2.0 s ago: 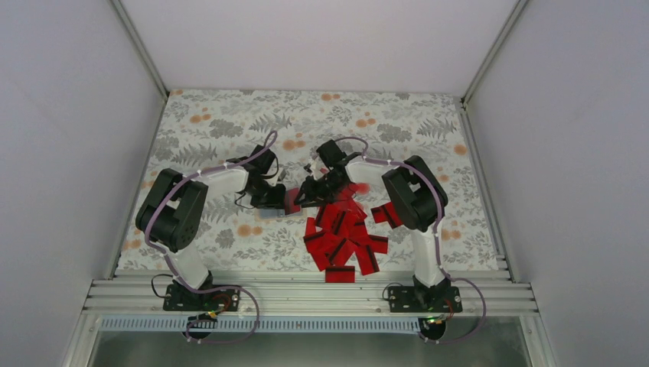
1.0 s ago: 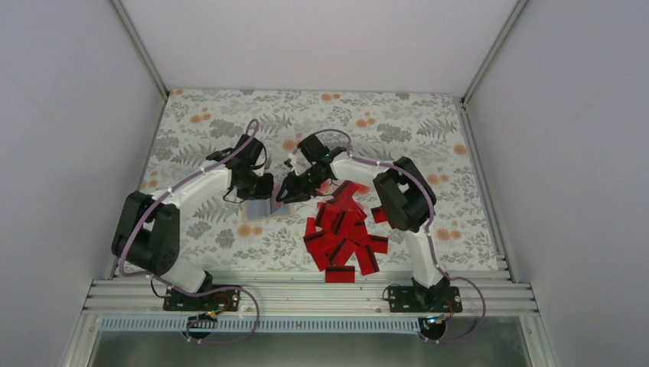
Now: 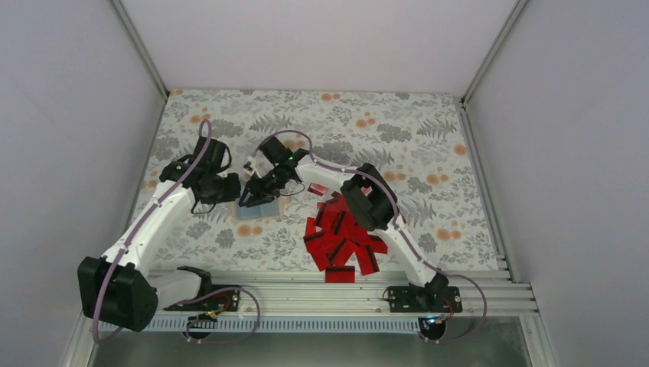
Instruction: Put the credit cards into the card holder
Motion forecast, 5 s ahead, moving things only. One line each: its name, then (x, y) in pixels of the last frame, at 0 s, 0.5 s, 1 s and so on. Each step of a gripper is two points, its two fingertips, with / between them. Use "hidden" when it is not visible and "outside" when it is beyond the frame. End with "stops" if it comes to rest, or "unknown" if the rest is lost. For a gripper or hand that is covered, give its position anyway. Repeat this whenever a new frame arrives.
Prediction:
robot's left gripper: (232, 193)/(235, 193) (234, 192)/(238, 191) (280, 195)/(289, 196) (313, 186)/(322, 188) (334, 179)/(342, 180) (333, 185)/(341, 187) (338, 190)/(345, 191) (339, 192)/(346, 192) (341, 194)/(347, 194) (338, 197)/(343, 196) (328, 190)/(334, 189)
robot's right gripper: (240, 205)/(247, 206) (273, 179)/(281, 177) (342, 199)/(357, 201) (352, 196)/(370, 207) (350, 187)/(363, 198) (347, 188)/(357, 198) (344, 187)/(353, 197) (346, 187)/(354, 196) (346, 184)/(352, 191) (342, 188)/(346, 193) (340, 186)/(345, 190)

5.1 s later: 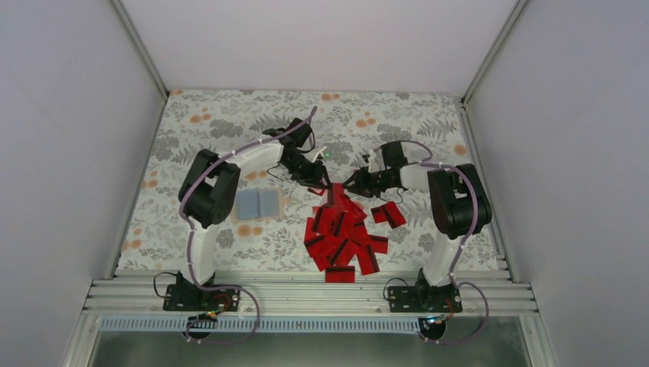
red card with black stripe: (336, 195) (335, 196) (334, 196) (333, 197) (333, 196) (334, 195) (335, 196) (333, 195) (334, 179) (332, 139) (324, 118)
robot's left gripper: (323, 188)/(330, 188) (324, 197)/(331, 197) (326, 198)/(333, 197) (324, 199)/(331, 197) (325, 199)/(331, 198) (326, 200)/(333, 198) (325, 199)/(331, 197) (319, 192)/(326, 190) (305, 167)/(314, 163) (306, 138)/(312, 131) (310, 127)/(311, 119)
robot's right gripper: (343, 186)/(348, 189) (338, 188)/(345, 191) (336, 189)/(342, 193) (335, 188)/(340, 192) (331, 184)/(334, 188) (330, 192)/(333, 195) (333, 195)/(334, 195) (331, 196)/(331, 197) (332, 178)/(332, 179) (330, 138)/(330, 139) (321, 117)/(321, 118)

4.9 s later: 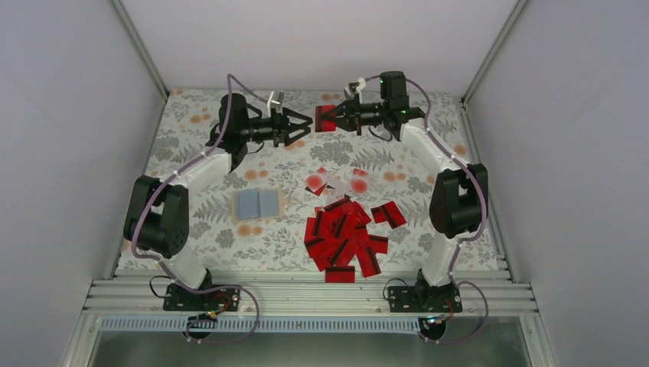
red card with black stripe: (326, 119) (314, 111) (310, 114) (280, 137) (253, 174) (248, 197) (251, 204) (253, 207) (255, 206) (256, 203) (258, 201)
robot's left gripper: (310, 129)/(311, 121) (311, 122)/(311, 115) (310, 118)/(310, 117) (277, 142)/(277, 141) (248, 186)/(248, 186) (245, 204)/(245, 204) (249, 206)/(250, 206) (251, 211)/(251, 211) (252, 210)/(253, 210) (254, 205)/(254, 205) (256, 204)/(257, 204)
robot's right gripper: (322, 118)/(322, 119) (311, 111)/(311, 112) (309, 112)/(310, 114) (308, 116)/(314, 127) (290, 179)/(300, 181) (283, 206)/(291, 206) (282, 207)/(289, 208) (286, 211)/(293, 212) (288, 210)/(295, 211) stops

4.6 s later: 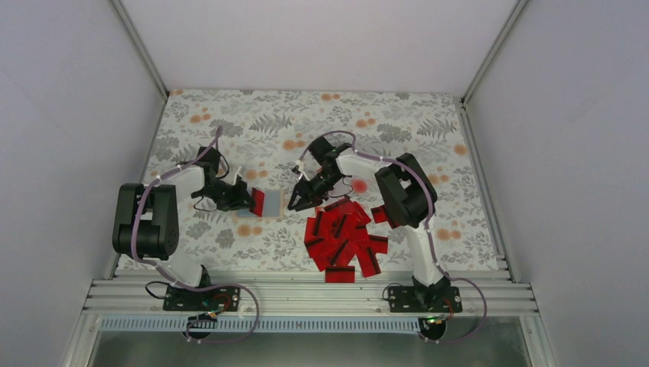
blue-grey card holder: (260, 203) (261, 202) (263, 202) (272, 201) (285, 197) (295, 193) (298, 193) stops
red card with black stripe: (257, 202) (259, 200) (262, 199) (270, 198) (282, 195) (290, 191) (293, 192) (295, 192) stops
robot's left gripper: (254, 205)/(254, 205) (257, 204)/(257, 204) (259, 202)/(259, 201) (267, 201)/(268, 201) (286, 196)/(286, 196) (289, 194)/(289, 194) (290, 195)/(290, 195) (292, 195)/(292, 195) stops
robot's right gripper: (290, 208)/(296, 209) (290, 208)/(297, 209) (290, 209)/(296, 210) (299, 207)/(305, 209) (316, 193)/(322, 196) (320, 199)/(325, 202) (316, 202)/(322, 204) stops

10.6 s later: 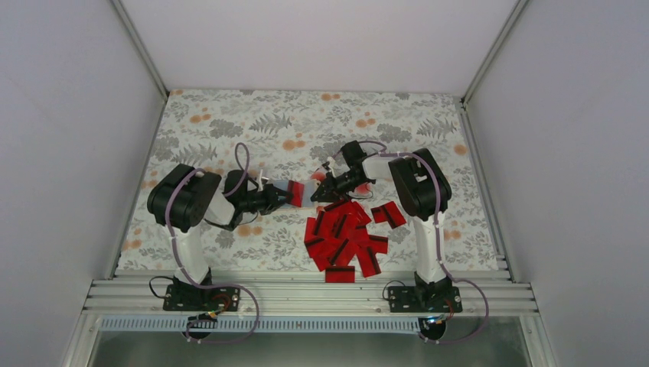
blue-grey card holder: (296, 193) (295, 191) (295, 189) (295, 188) (295, 186) (293, 184) (287, 184) (276, 186) (264, 188) (259, 191) (259, 192)
red card with black stripe: (295, 194) (294, 192) (293, 190) (295, 188) (296, 186) (297, 185) (290, 185) (277, 187) (266, 189) (260, 191) (260, 192)
robot's left gripper: (293, 196)/(293, 196) (291, 193)/(292, 193) (291, 192)/(291, 192) (290, 189)/(291, 188) (294, 189)/(294, 189) (293, 188)/(296, 187) (286, 188)/(297, 185) (271, 189)/(296, 185) (260, 194)/(286, 191) (252, 194)/(276, 187) (237, 192)/(262, 185)

